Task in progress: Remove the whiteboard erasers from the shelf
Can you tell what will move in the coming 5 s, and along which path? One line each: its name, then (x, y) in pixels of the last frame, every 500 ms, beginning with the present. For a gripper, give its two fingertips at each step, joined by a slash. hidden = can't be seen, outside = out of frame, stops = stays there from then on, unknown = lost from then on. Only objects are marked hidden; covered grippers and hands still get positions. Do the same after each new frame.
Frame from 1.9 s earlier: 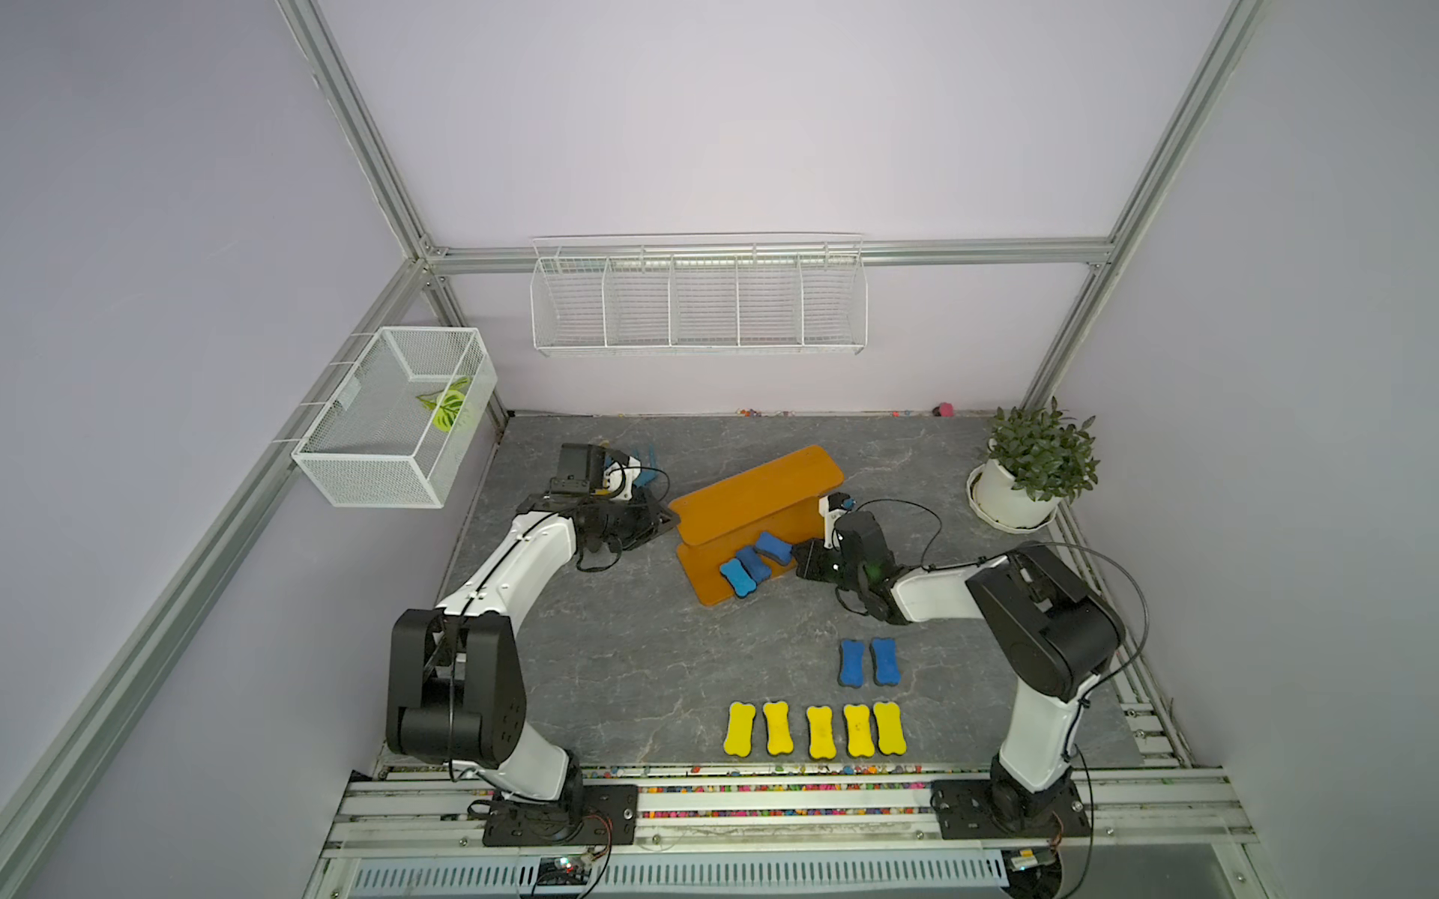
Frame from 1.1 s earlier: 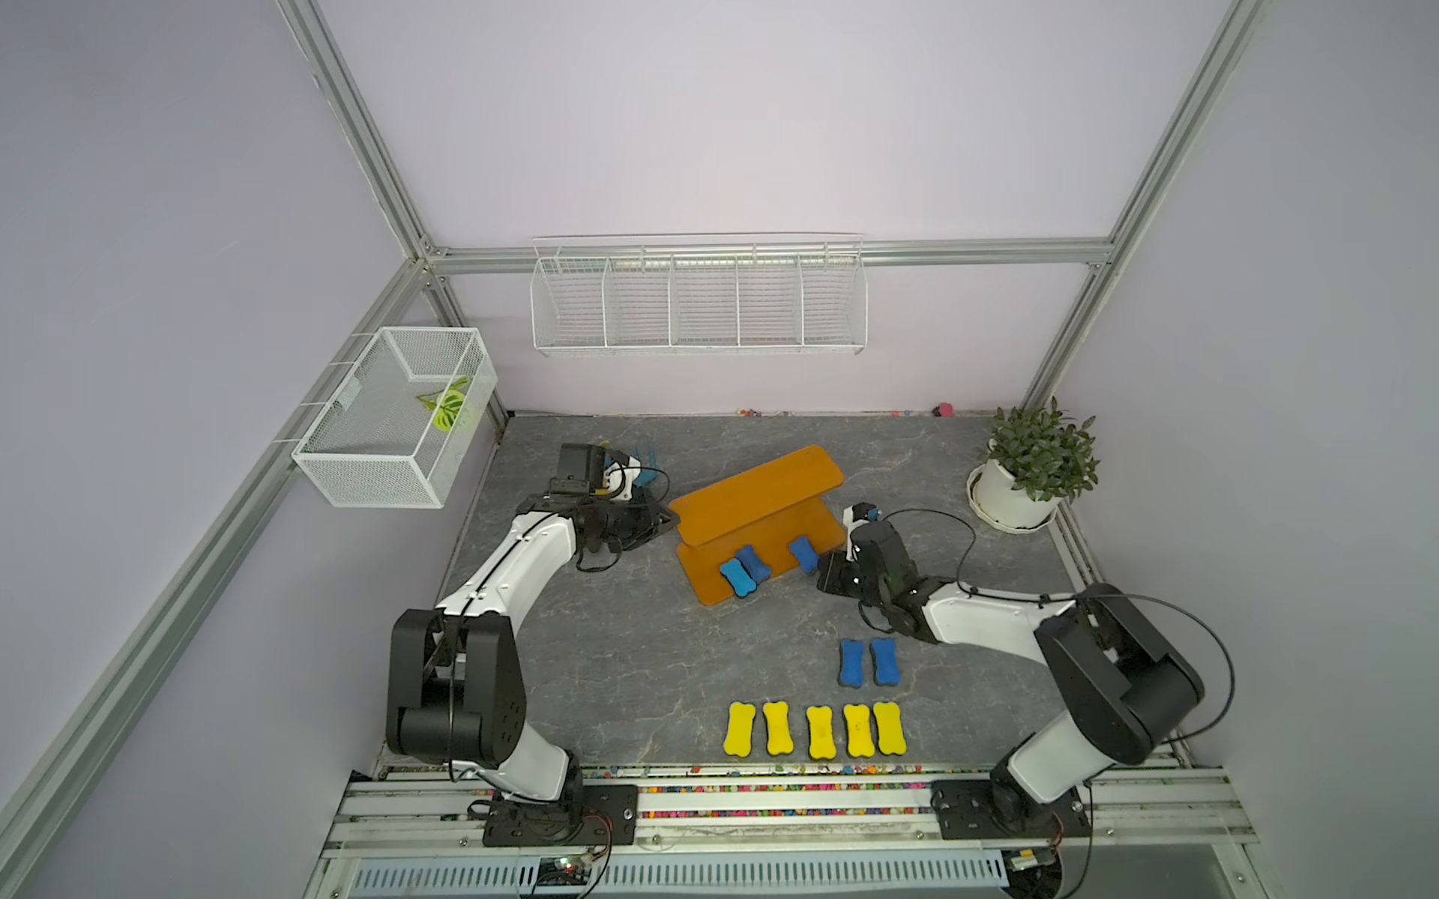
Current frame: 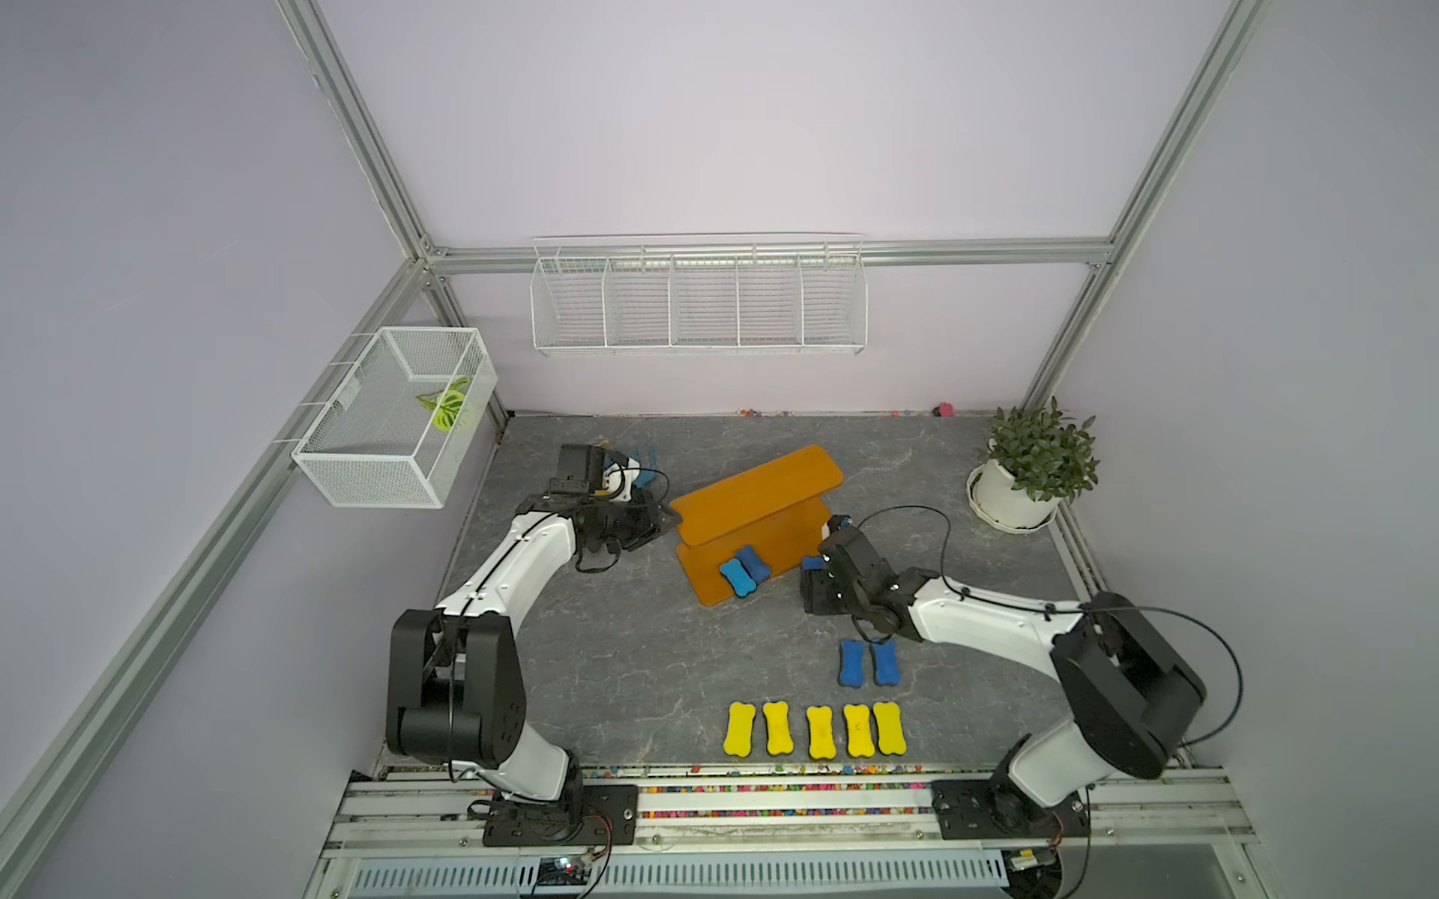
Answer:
dark blue eraser: (812, 578) (812, 578) hidden hidden hidden hidden hidden hidden hidden (818, 663) (818, 663)
right gripper: (805, 589)/(823, 582) (801, 584)/(821, 580) (801, 590)/(821, 586) (803, 598)/(821, 593) (801, 647)/(824, 646) (801, 671)/(827, 669) (801, 674)/(828, 672) (802, 674)/(830, 672) (801, 670)/(830, 668) (798, 642)/(824, 638) (780, 584)/(789, 573)

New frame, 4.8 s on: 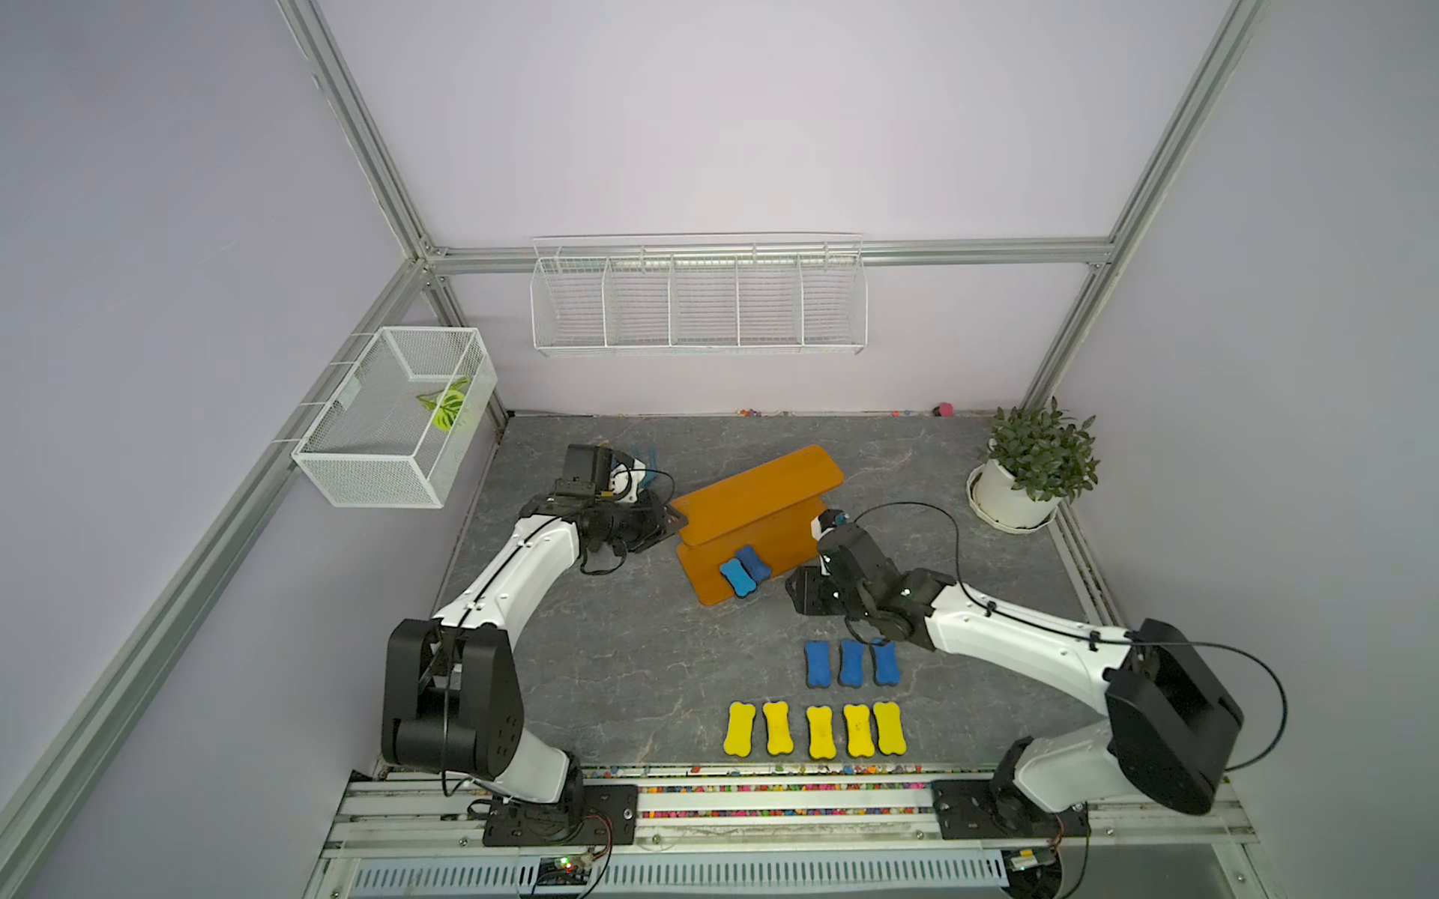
dark blue eraser: (753, 564) (753, 564) (753, 564) (751, 562) (750, 559) (747, 556) (748, 553) (760, 551) (777, 593) (779, 641) (777, 657)
right gripper: (787, 589)/(798, 578) (769, 578)/(776, 566) (764, 573)/(771, 564) (760, 571)/(767, 562) (759, 569)/(764, 560) (756, 567)/(761, 558) (755, 566)/(762, 557) (769, 564)/(776, 555) (786, 604)/(793, 595) (789, 651)/(795, 641) (787, 665)/(792, 653)

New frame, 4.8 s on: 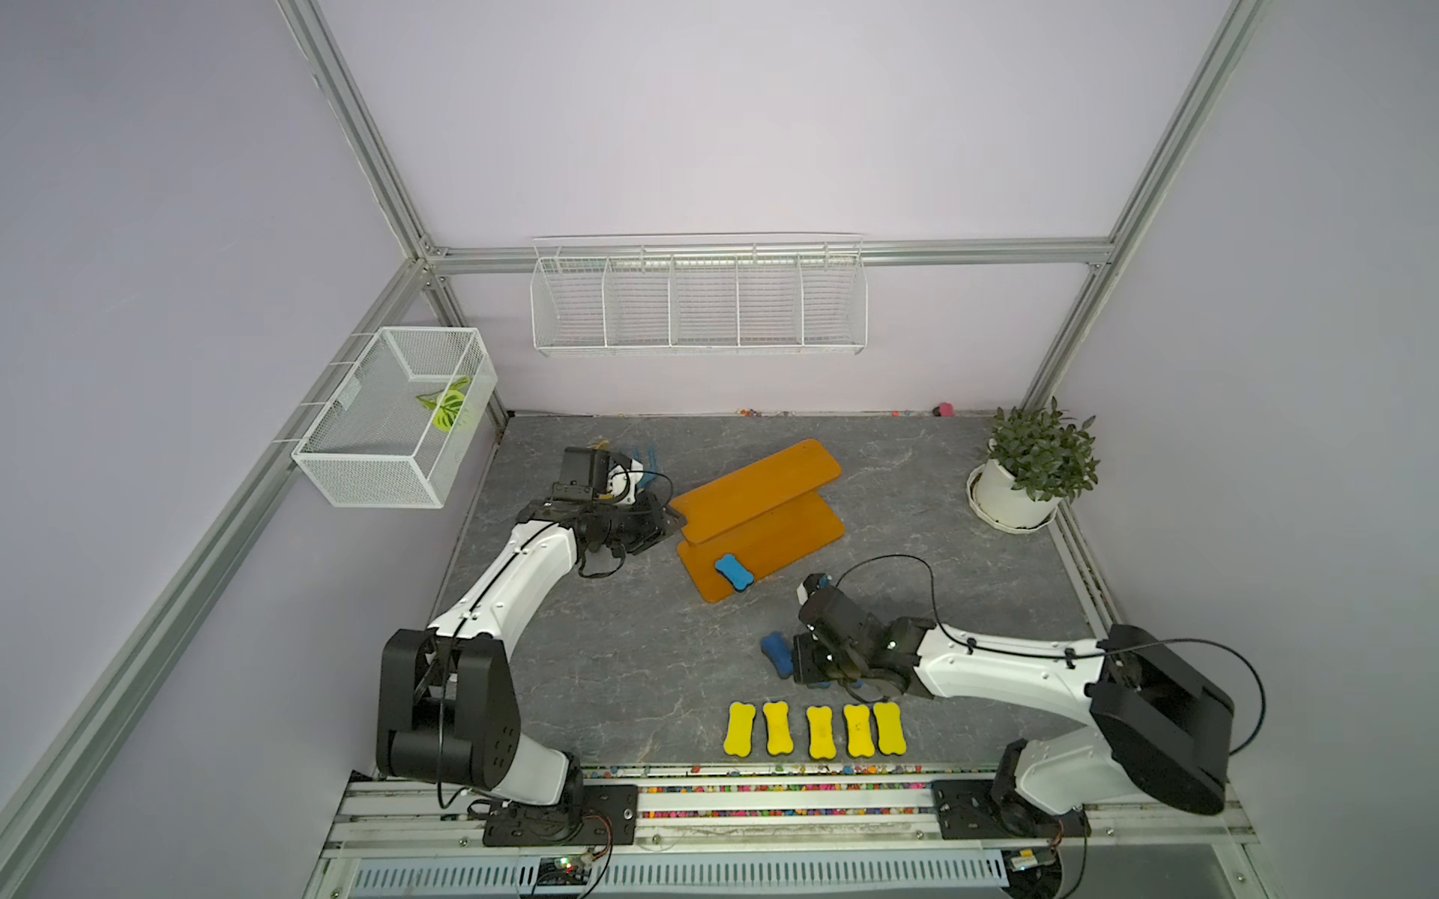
light blue eraser: (735, 573) (735, 573) (735, 573) (735, 573) (735, 573) (735, 572) (734, 571) (731, 571) (727, 571) (726, 574) (730, 604)
right gripper: (789, 663)/(794, 652) (784, 669)/(790, 656) (779, 673)/(786, 660) (768, 662)/(778, 648) (760, 614)/(769, 601) (752, 581)/(760, 571) (745, 578)/(751, 569) (740, 578)/(747, 569) (736, 578)/(743, 569) (737, 583)/(744, 574) (741, 611)/(748, 602)

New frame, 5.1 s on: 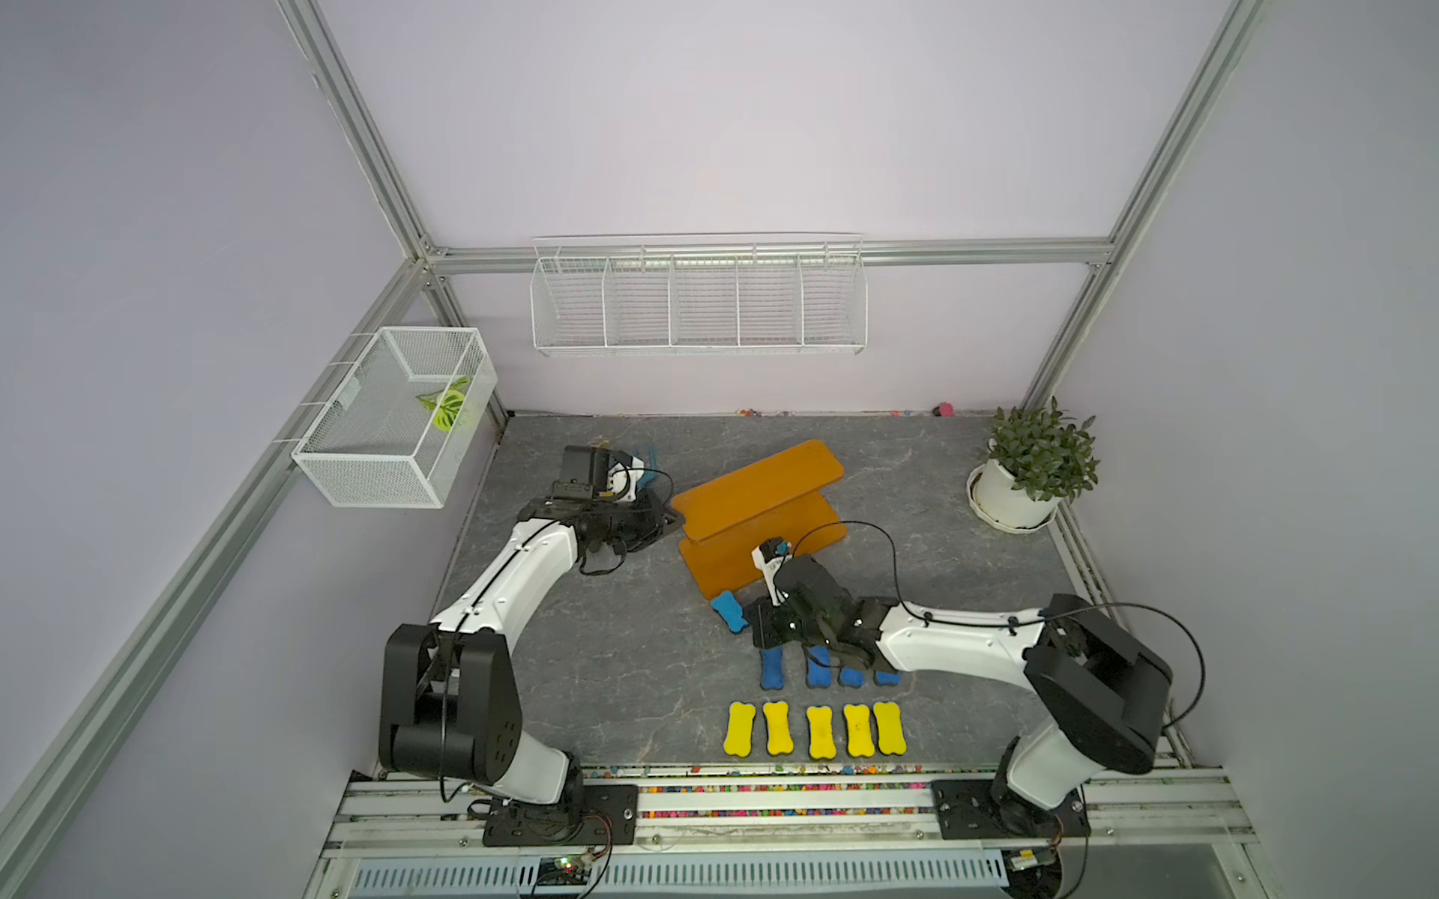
light blue eraser: (731, 611) (729, 631) (727, 651) (724, 660) hidden hidden hidden hidden hidden hidden hidden
left gripper: (681, 526)/(675, 512) (680, 526)/(674, 512) (679, 526)/(673, 512) (672, 526)/(667, 514) (658, 535)/(652, 524) (643, 546)/(636, 535) stops
right gripper: (742, 618)/(749, 609) (740, 641)/(746, 631) (738, 663)/(743, 652) (732, 676)/(737, 662) (723, 683)/(735, 670) (713, 685)/(737, 674) (711, 688)/(740, 676) (717, 684)/(745, 673) (716, 685)/(746, 678) stops

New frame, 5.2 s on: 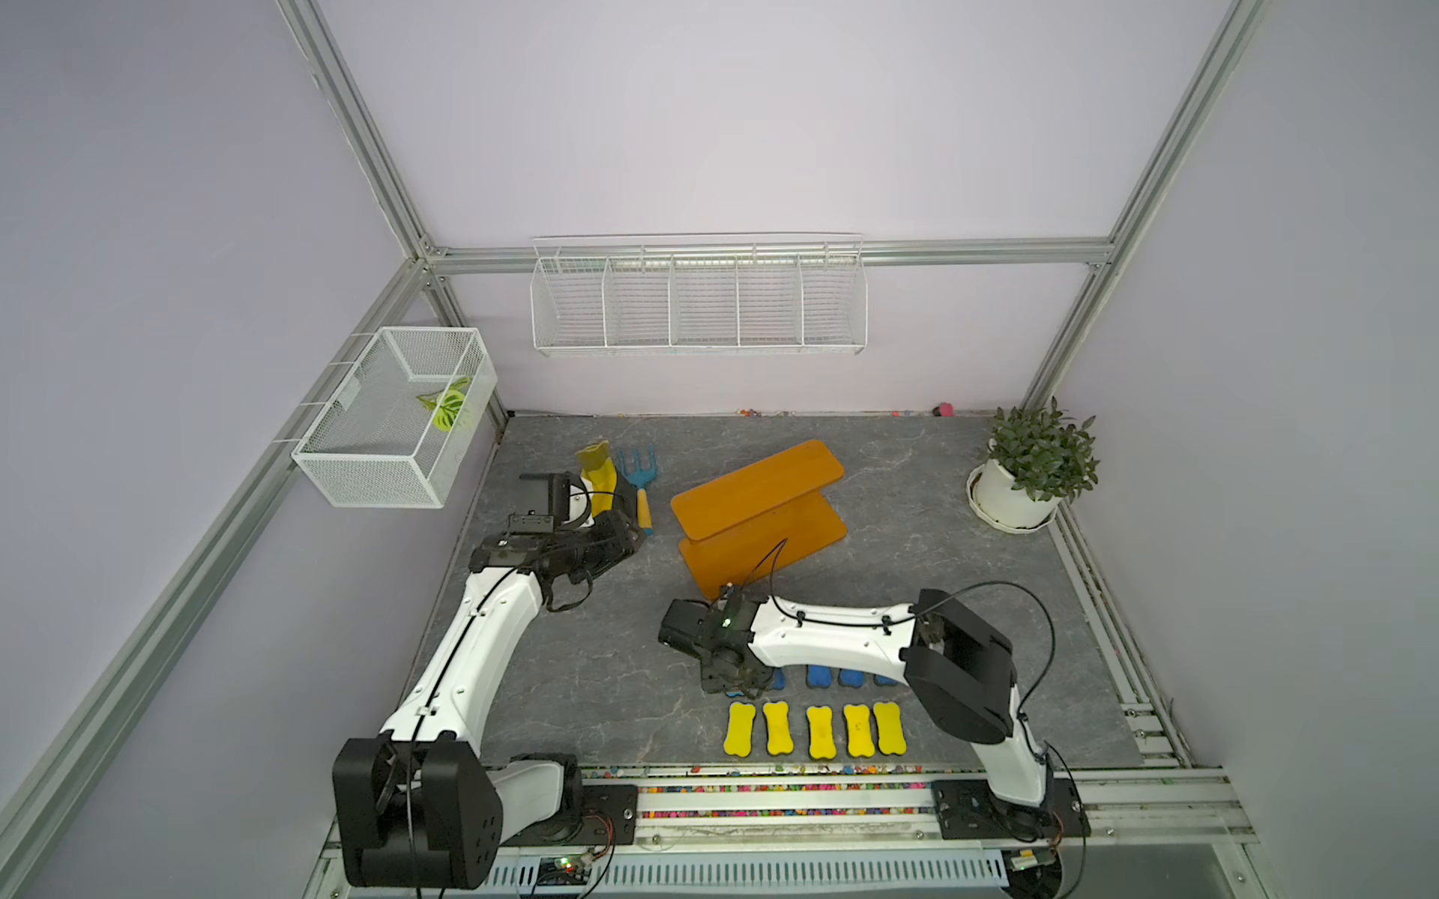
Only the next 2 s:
left gripper: (636, 544)/(630, 533) (633, 546)/(620, 535) (614, 557)/(591, 553) (611, 545)/(588, 543) (609, 535)/(585, 535)
right gripper: (715, 688)/(751, 685) (769, 637)/(824, 638) (908, 555)/(989, 548) (922, 541)/(989, 536) (933, 530)/(989, 526)

